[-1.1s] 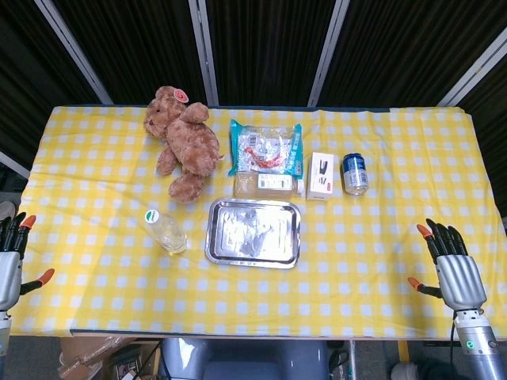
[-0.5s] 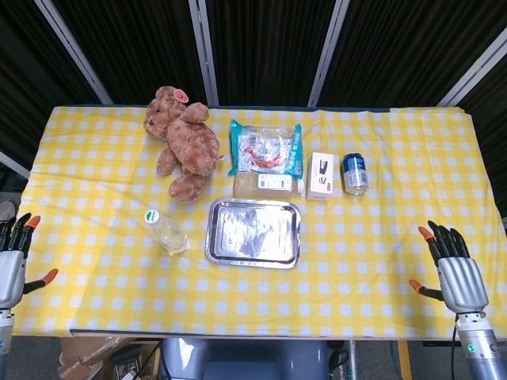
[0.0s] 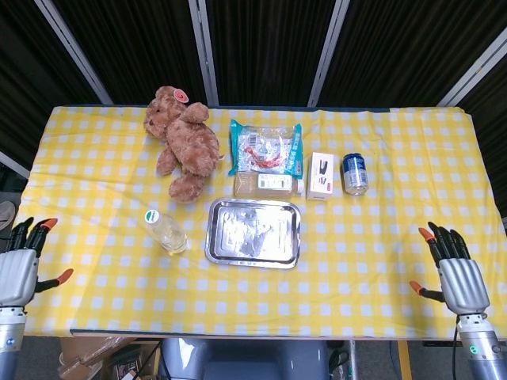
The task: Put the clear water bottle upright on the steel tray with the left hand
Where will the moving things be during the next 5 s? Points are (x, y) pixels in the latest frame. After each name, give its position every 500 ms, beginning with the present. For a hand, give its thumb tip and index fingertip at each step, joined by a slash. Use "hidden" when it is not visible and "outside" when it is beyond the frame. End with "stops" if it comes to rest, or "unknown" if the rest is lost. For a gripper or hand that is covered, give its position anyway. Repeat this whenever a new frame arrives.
clear water bottle with green and white cap: (167, 233) (167, 233) (169, 233) (172, 232) (187, 225) (216, 219) (193, 218) (188, 225) (198, 223) (169, 219) (189, 219)
left robot hand: (72, 270)/(57, 220) (141, 256)/(130, 209) (166, 250)/(156, 211) (182, 245)/(174, 215) (200, 240)/(198, 212) (231, 237)/(231, 202) (207, 235)/(204, 204) (199, 241)/(198, 213) (213, 242)/(213, 208) (185, 236)/(182, 205) (202, 235)/(198, 209)

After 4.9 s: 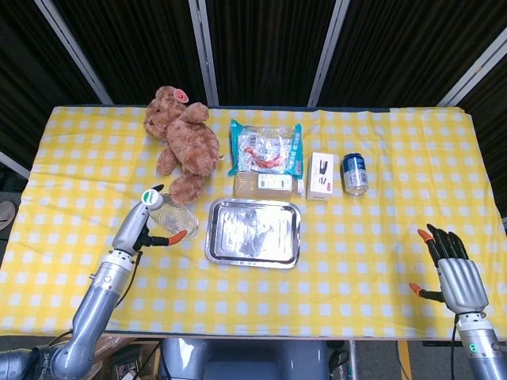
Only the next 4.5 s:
clear water bottle with green and white cap: (173, 215) (253, 235) (206, 219) (106, 206) (127, 213) (212, 224) (231, 222) (244, 226) (242, 235) (242, 233)
left robot hand: (186, 231)/(181, 206) (263, 253)/(264, 224) (217, 235)/(215, 209) (124, 219)/(117, 194) (140, 228)/(136, 202) (221, 241)/(221, 215) (238, 234)/(238, 210) (250, 241)/(253, 215) (251, 250)/(245, 201) (223, 255)/(218, 202)

